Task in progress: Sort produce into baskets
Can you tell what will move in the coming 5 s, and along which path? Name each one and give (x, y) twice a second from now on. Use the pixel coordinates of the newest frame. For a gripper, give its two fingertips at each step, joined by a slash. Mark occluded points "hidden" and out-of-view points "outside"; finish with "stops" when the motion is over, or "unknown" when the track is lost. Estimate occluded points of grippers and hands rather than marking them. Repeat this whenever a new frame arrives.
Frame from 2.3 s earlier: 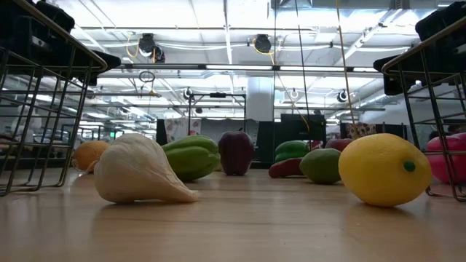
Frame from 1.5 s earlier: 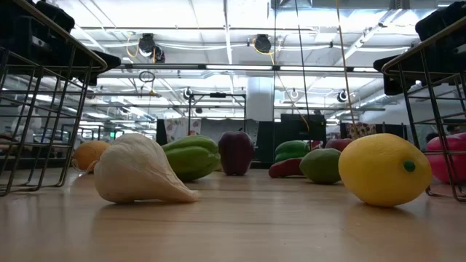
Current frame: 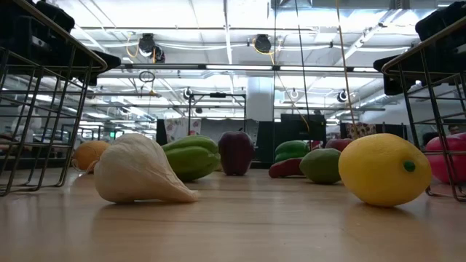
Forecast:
robot's right gripper: (374, 65)/(374, 65) (374, 65)/(374, 65) (374, 65)/(374, 65) (374, 65)/(374, 65) (374, 65)/(374, 65) (374, 65)/(374, 65) (374, 65)/(374, 65) (374, 65)/(374, 65) (374, 65)/(374, 65) (365, 10)/(365, 10) outside

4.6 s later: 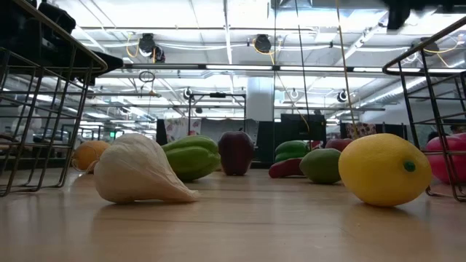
robot's left gripper: (122, 65)/(121, 64) (123, 66)/(122, 65) (124, 67)/(123, 66) (126, 42)/(126, 41) outside (181, 80)/(181, 80) (165, 102)/(166, 101) (163, 114)/(166, 113) (160, 129)/(162, 131) (150, 143)/(148, 148) (146, 157)/(141, 164)
robot's right gripper: outside outside (283, 38)/(283, 38) (279, 36)/(279, 36) (273, 23)/(273, 23) (271, 43)/(271, 43) (270, 71)/(270, 71) (281, 69)/(281, 69) (300, 85)/(300, 85) stops

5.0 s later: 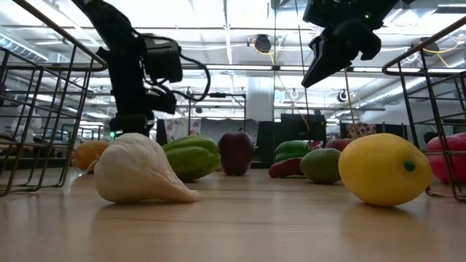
yellow fruit: hidden hidden (180, 121) (181, 88) (184, 33) (186, 1) hidden (181, 0) (146, 0) hidden hidden
robot's left gripper: (146, 157)/(141, 164) (152, 159)/(148, 165) (166, 143)/(162, 147) (183, 61)/(185, 57) (181, 1)/outside outside outside (183, 3)/outside outside outside outside
robot's right gripper: (302, 86)/(301, 86) (302, 86)/(301, 86) (302, 86)/(300, 86) (298, 83)/(298, 83) (295, 80)/(294, 80) (294, 79)/(293, 79) (294, 79)/(294, 80) (294, 79)/(294, 80) (294, 79)/(294, 80) (294, 78)/(294, 79) (283, 66)/(283, 67)

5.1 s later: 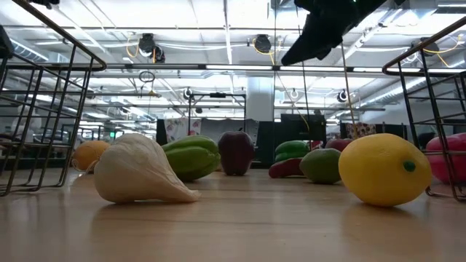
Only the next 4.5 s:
robot's right gripper: (280, 63)/(280, 64) (280, 59)/(280, 62) (280, 51)/(279, 57) (277, 46)/(275, 52) (264, 57)/(263, 63) (249, 59)/(247, 67) (243, 44)/(241, 51) stops

